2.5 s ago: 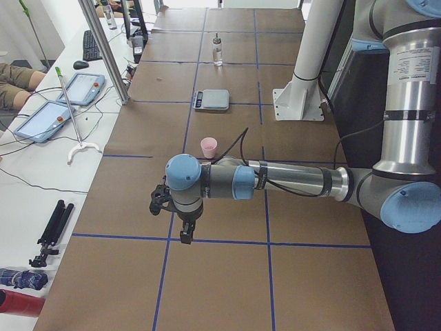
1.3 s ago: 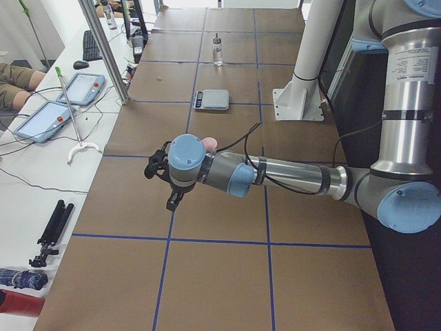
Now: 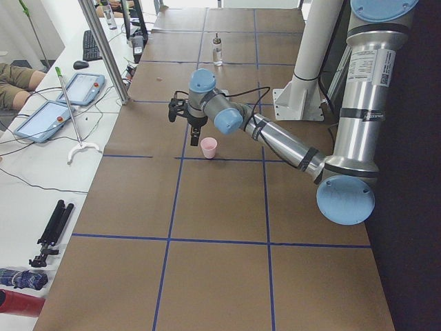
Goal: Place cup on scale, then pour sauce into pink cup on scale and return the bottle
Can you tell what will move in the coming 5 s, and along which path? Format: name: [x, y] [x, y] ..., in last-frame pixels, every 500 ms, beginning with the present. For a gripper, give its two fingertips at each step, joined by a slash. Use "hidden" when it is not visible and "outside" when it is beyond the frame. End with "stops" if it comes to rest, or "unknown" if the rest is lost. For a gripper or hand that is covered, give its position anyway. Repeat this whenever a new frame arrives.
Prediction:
pink cup: [209, 148] [209, 148] [209, 148] [209, 148] [209, 148] [209, 148] [209, 148] [209, 147] [211, 138] [212, 123] [212, 101]
robot's left gripper: [194, 145]/[196, 127] [205, 148]/[205, 132] [206, 155]/[206, 140] [208, 156]/[209, 141] [208, 159]/[209, 144] [208, 159]/[209, 145] [208, 157]/[209, 147] [208, 157]/[209, 148] [209, 152]/[209, 152] [212, 133]/[212, 132] [213, 96]/[213, 95]

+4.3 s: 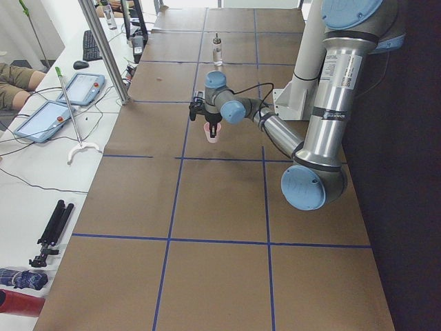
pink cup: [212, 132] [212, 106] [212, 98] [212, 93] stops
robot's left gripper: [212, 144]/[212, 144] [212, 107]/[212, 106] [218, 84]/[218, 83] [216, 83]/[216, 83] [215, 90]/[215, 89] [215, 93]/[215, 93] [216, 95]/[215, 93] [219, 95]/[215, 84] [215, 92]/[213, 79] [205, 98]/[206, 85] [190, 113]/[195, 101]
robot's right gripper: [219, 1]/outside [219, 0]/outside [221, 1]/outside [219, 1]/outside [218, 1]/outside [218, 1]/outside [218, 1]/outside [218, 1]/outside outside [227, 2]/outside [234, 12]/[233, 8]

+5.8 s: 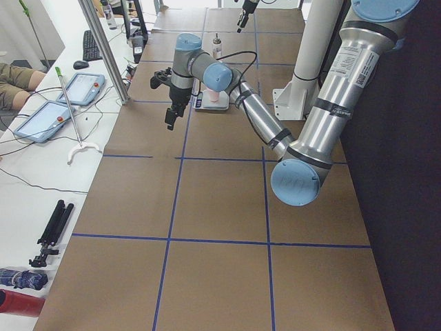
robot's left gripper: [170, 130]/[180, 118] [162, 152]/[176, 139] [154, 173]/[169, 157] [148, 182]/[163, 165] [149, 187]/[164, 170] [149, 191]/[164, 174] [150, 211]/[165, 192] [148, 215]/[163, 197] stops
robot's right gripper: [239, 33]/[239, 26] [237, 34]/[237, 28] [232, 39]/[231, 32] [230, 41]/[229, 34] [231, 43]/[229, 36] [230, 49]/[228, 41] [229, 53]/[227, 44] [228, 53]/[225, 45] [225, 52]/[223, 43] [223, 53]/[222, 44] [220, 57]/[219, 48]

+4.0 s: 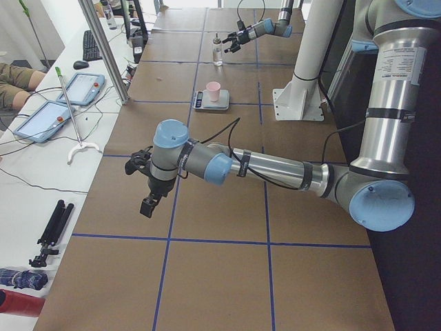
clear glass sauce bottle: [217, 52] [217, 52] [217, 52] [217, 52] [217, 52] [217, 52] [217, 52] [217, 52] [216, 49] [214, 46] [213, 42]
robot's right gripper: [225, 52]/[223, 43] [223, 53]/[222, 44] [220, 57]/[219, 48] [218, 56]/[217, 47] [217, 55]/[216, 46] [217, 56]/[216, 47] [216, 58]/[215, 49] [215, 57]/[214, 49] [214, 56]/[213, 50] [212, 53]/[211, 47] [210, 49]/[208, 42]

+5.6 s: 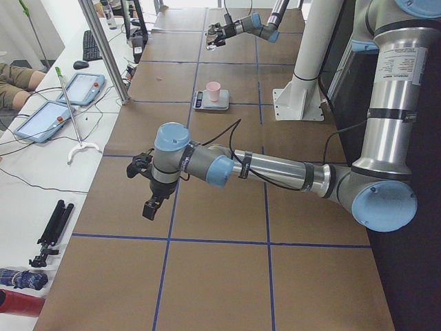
clear glass sauce bottle: [211, 38] [210, 35] [208, 33] [205, 39] [203, 46] [203, 51] [203, 55] [204, 58] stops
robot's left gripper: [151, 218]/[165, 199] [151, 218]/[165, 199] [151, 217]/[165, 198] [154, 220]/[168, 201] [163, 225]/[176, 204] [169, 229]/[181, 207] [170, 230]/[181, 209] stops
robot's right gripper: [209, 45]/[206, 36] [207, 43]/[205, 34] [205, 40]/[203, 30] [203, 47]/[200, 37] [199, 54]/[196, 43] [199, 57]/[196, 46] [201, 63]/[199, 52] [201, 65]/[199, 54] stops

